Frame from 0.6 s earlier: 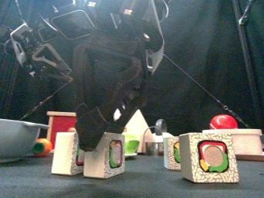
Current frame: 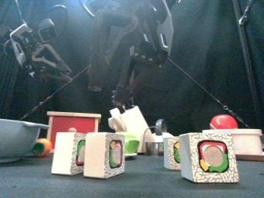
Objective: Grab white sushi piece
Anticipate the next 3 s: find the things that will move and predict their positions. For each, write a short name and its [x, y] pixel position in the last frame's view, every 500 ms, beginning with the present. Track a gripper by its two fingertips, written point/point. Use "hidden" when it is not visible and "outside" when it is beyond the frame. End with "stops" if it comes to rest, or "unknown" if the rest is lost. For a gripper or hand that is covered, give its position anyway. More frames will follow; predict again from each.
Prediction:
right gripper: [95, 89]/[117, 105] [100, 53]/[121, 72] [113, 50]/[137, 71] [134, 71]/[162, 92] [154, 92]/[186, 113] [161, 114]/[197, 133] [159, 134]/[198, 150]

